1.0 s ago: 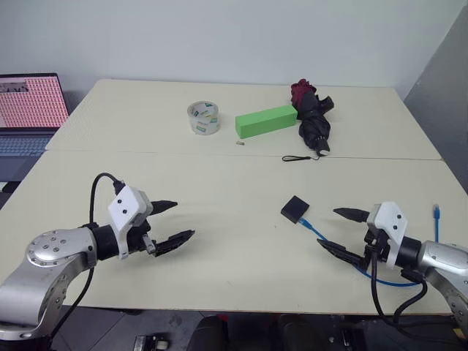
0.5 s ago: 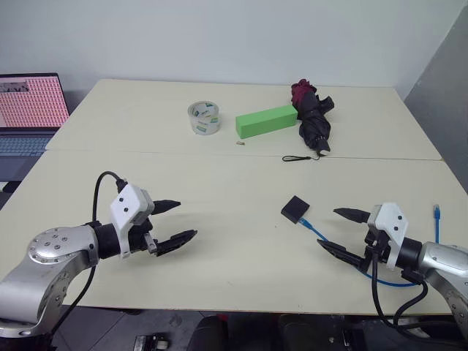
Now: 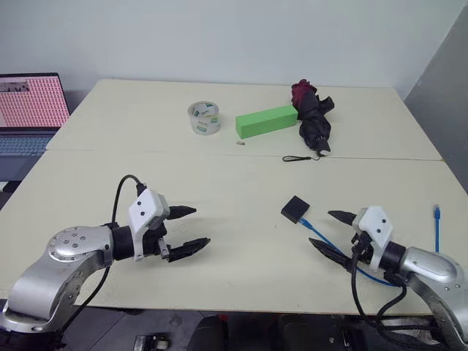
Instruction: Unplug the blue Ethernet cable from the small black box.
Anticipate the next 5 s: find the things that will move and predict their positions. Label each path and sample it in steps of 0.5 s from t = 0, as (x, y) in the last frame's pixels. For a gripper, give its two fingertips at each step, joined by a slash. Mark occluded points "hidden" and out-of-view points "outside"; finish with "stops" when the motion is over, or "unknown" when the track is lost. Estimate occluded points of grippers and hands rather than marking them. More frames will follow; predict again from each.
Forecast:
small black box: (295, 209) (295, 209) (293, 208) (255, 203) (243, 206) (237, 203) (233, 204) (240, 205) (240, 208) (240, 210) (243, 215)
blue Ethernet cable: (383, 254) (383, 254) (382, 253) (363, 229) (353, 226) (348, 223) (344, 224) (347, 227) (347, 230) (347, 233) (348, 235)
left gripper: (197, 210)/(211, 239) (219, 214)/(229, 247) (219, 214)/(230, 245) (228, 201)/(238, 219) (243, 205)/(246, 216) (243, 208)/(244, 213) (239, 208)/(241, 214) (244, 211)/(244, 217) (244, 213)/(245, 219) (244, 215)/(245, 222) (247, 219)/(247, 226)
right gripper: (328, 212)/(309, 238) (312, 216)/(297, 232) (304, 219)/(301, 224) (273, 211)/(272, 204) (263, 213)/(260, 206) (256, 210)/(254, 203) (267, 199)/(268, 225) (262, 205)/(257, 225) (261, 209)/(257, 223) (260, 214)/(257, 220) (260, 217)/(258, 224)

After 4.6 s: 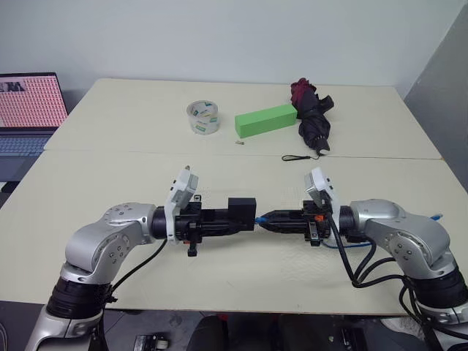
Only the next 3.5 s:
small black box: (242, 214) (243, 215) (244, 216) (237, 215) (224, 214) (219, 196) (191, 174) (184, 181)
blue Ethernet cable: (347, 235) (348, 235) (348, 236) (350, 229) (354, 218) (360, 216) stops
left gripper: (246, 219)/(246, 225) (247, 220)/(247, 226) (248, 221)/(248, 227) (241, 219)/(241, 226) (229, 217)/(230, 223) (223, 198)/(225, 203) (189, 172)/(200, 178) (175, 184)/(197, 194)
right gripper: (261, 216)/(258, 223) (260, 217)/(257, 224) (259, 218)/(257, 225) (265, 201)/(262, 206) (274, 172)/(272, 175) (279, 162)/(269, 180) (267, 186)/(259, 217) (271, 186)/(260, 216)

